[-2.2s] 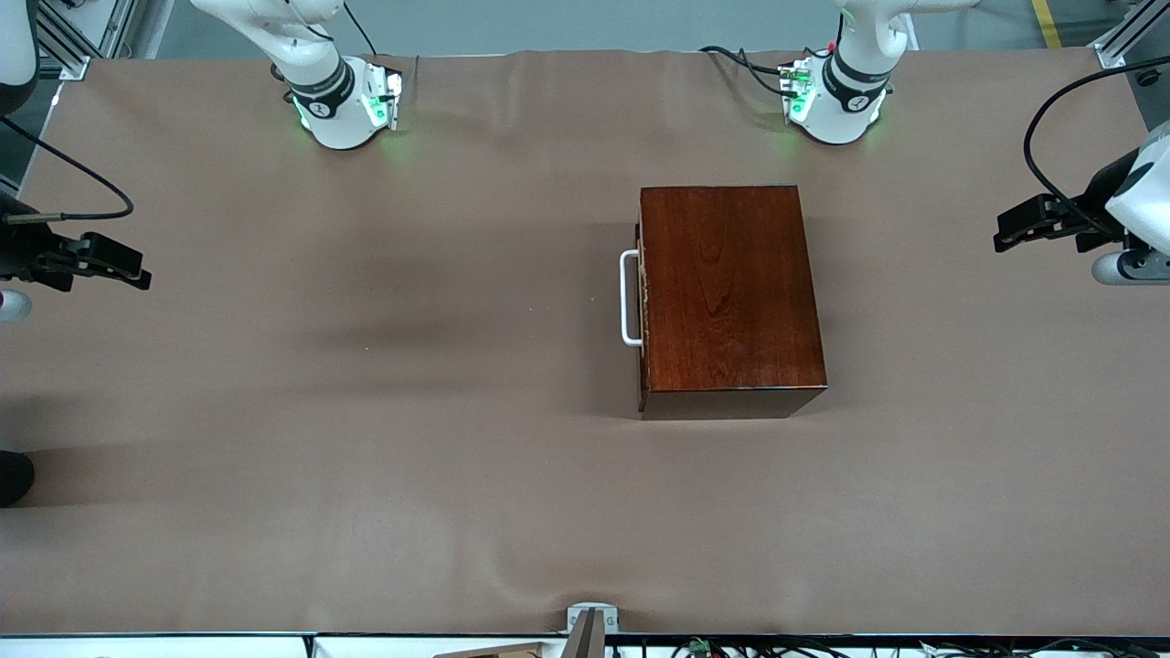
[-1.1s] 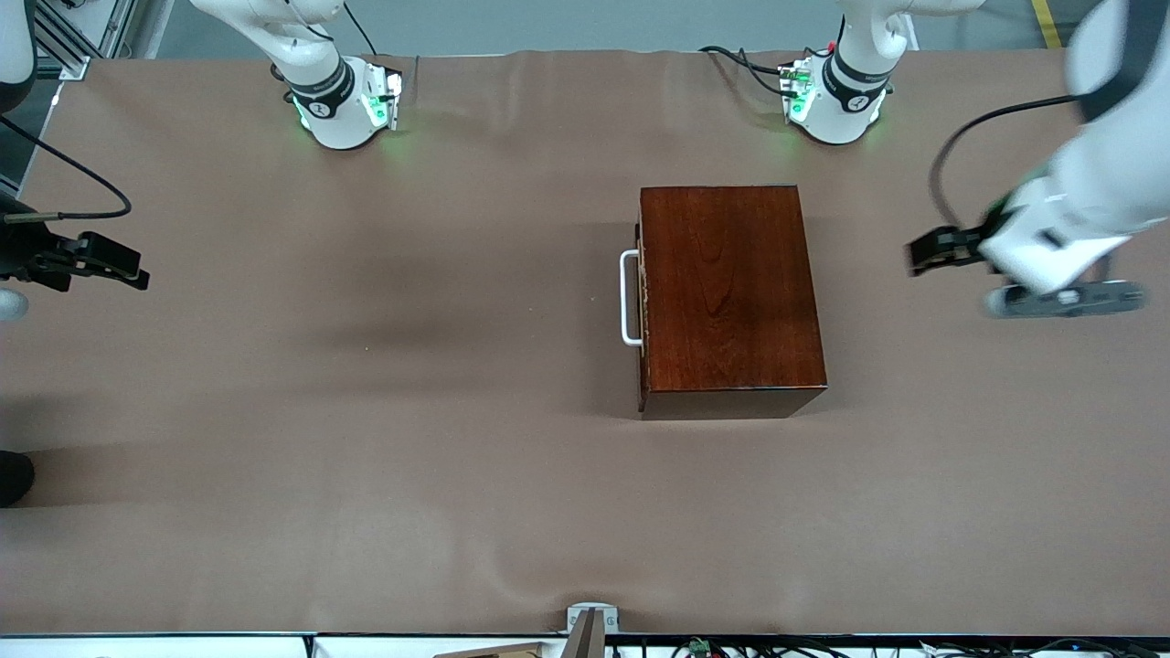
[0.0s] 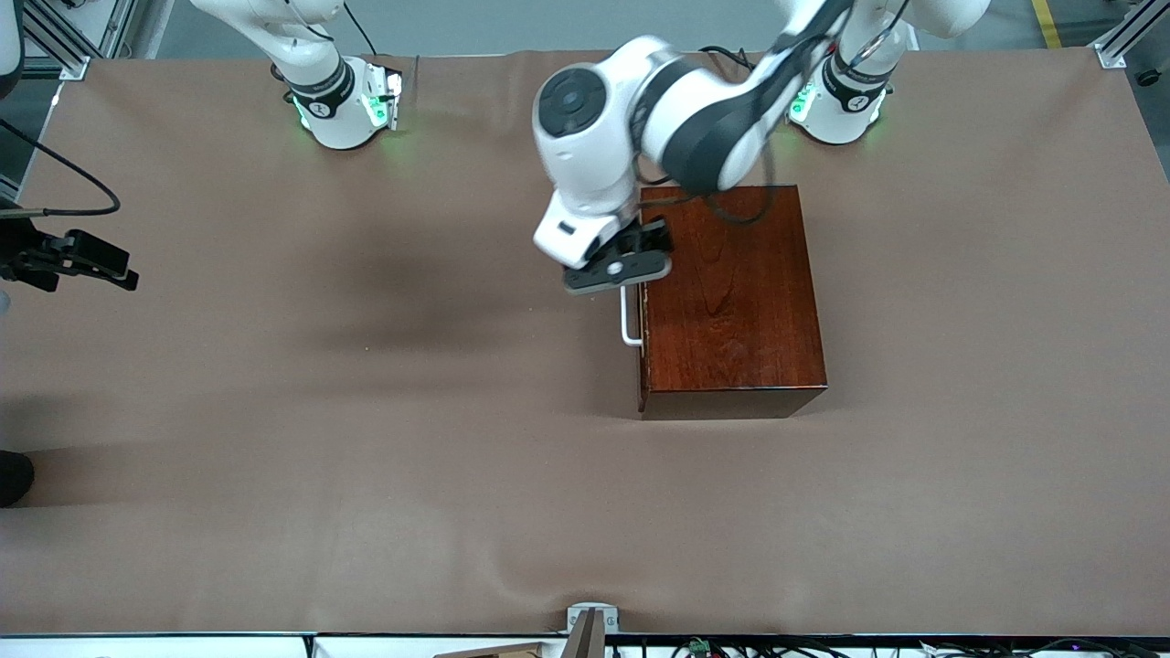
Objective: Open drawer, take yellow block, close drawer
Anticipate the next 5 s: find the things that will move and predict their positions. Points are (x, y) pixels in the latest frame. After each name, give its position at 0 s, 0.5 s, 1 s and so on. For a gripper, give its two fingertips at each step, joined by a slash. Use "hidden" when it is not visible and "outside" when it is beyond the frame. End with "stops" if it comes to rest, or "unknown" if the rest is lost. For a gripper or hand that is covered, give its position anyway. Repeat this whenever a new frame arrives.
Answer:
wooden drawer with white handle: (718, 298) (718, 298) (716, 298) (712, 298) (696, 298) (667, 298) (661, 298) (650, 298) (641, 298) stops
yellow block: hidden hidden hidden hidden hidden (625, 355) (623, 355) (612, 353) (602, 353) (593, 354) (590, 355)
robot's left gripper: (590, 277)/(648, 265) (576, 299)/(628, 289) (576, 298)/(625, 290) (577, 299)/(625, 292) (537, 310)/(588, 305) (516, 304)/(567, 302) (515, 303)/(566, 302) (501, 299)/(552, 300) (493, 296)/(544, 298) (454, 268)/(509, 274) (515, 327)/(579, 322)

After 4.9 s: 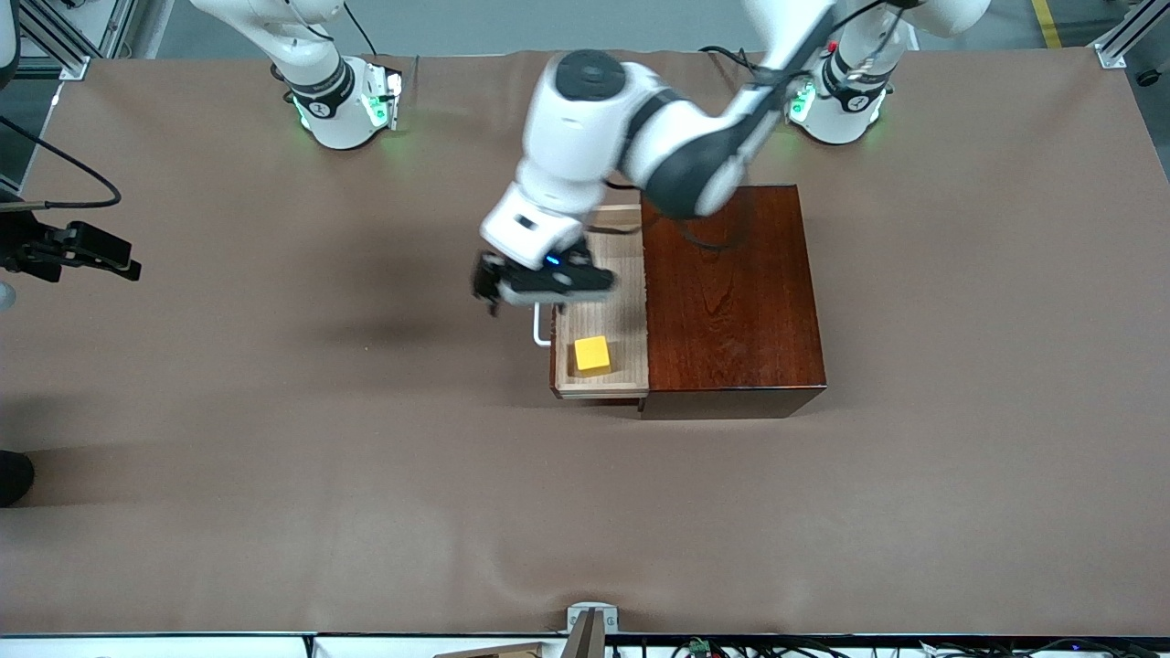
yellow block: (590, 355) (590, 355) (590, 355) (590, 355) (590, 355) (590, 355) (590, 355) (591, 355) (577, 337) (547, 302) (394, 328)
robot's left gripper: (490, 310)/(552, 308) (626, 358)/(688, 337) (790, 372)/(850, 343) (952, 339)/(1021, 324) (996, 279)/(1071, 275) (972, 257)/(1050, 258) (971, 245)/(1046, 247) (977, 244)/(1053, 246) (987, 227)/(1065, 227) (988, 219)/(1066, 219) (986, 233)/(1064, 234)
robot's right gripper: (62, 275)/(135, 273) (159, 278)/(230, 279) (373, 282)/(428, 310) (484, 288)/(507, 340) (568, 293)/(572, 345) (595, 306)/(599, 356) (597, 319)/(600, 368) (595, 328)/(598, 376) (598, 342)/(600, 370) (571, 289)/(574, 322) (393, 313)/(413, 342)

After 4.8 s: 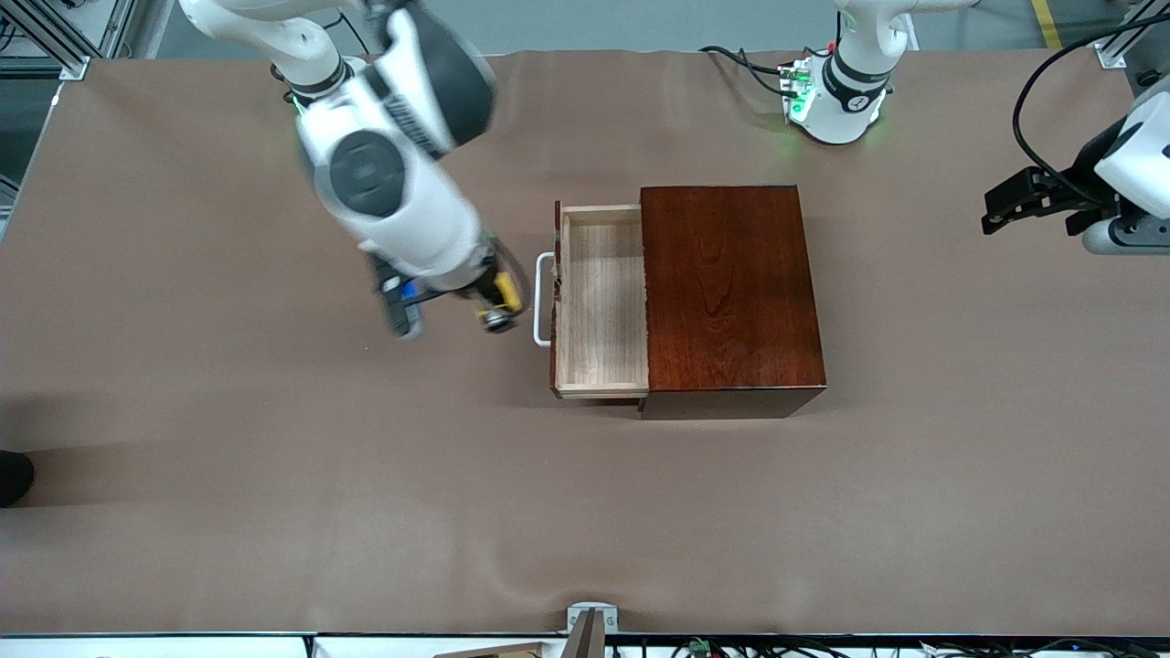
wooden drawer with white handle: (633, 298) (633, 298) (633, 298) (633, 298) (633, 298) (633, 298) (636, 298) (658, 298) (685, 298) (718, 298) (718, 298)
yellow block: (501, 298) (301, 352) (186, 374) (113, 360) (133, 335) (153, 331) (141, 312) (151, 309) stops
robot's left gripper: (987, 228)/(1065, 229) (956, 238)/(1032, 242) (781, 266)/(849, 255) (624, 268)/(680, 240) (525, 273)/(559, 232) (527, 302)/(537, 255) (546, 321)/(547, 273) (559, 320)/(559, 272) (601, 310)/(601, 262) (638, 303)/(636, 255) (642, 307)/(636, 256)
robot's right gripper: (496, 281)/(509, 314) (278, 349)/(304, 371) (169, 364)/(198, 375) (101, 350)/(130, 354) (121, 327)/(146, 328) (142, 323)/(166, 323) (127, 304)/(152, 301) (140, 300)/(164, 299) (136, 298)/(170, 298) (78, 314)/(125, 310) (50, 308)/(111, 310)

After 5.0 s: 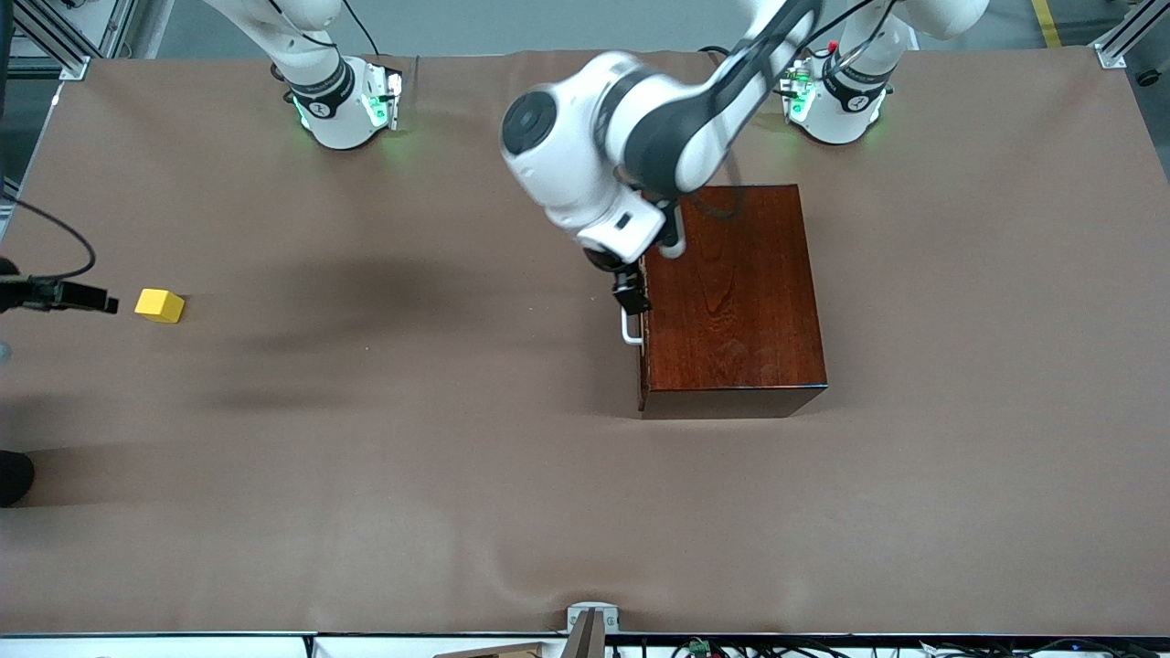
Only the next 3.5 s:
robot's left gripper: (646, 307)/(640, 256) (775, 376)/(765, 314) (953, 399)/(952, 329) (1001, 316)/(1041, 265) (995, 262)/(1064, 243) (990, 232)/(1069, 233) stops
robot's right gripper: (52, 304)/(114, 306) (83, 254)/(150, 263) (84, 251)/(149, 261) (81, 251)/(147, 261) (76, 250)/(142, 260) stops

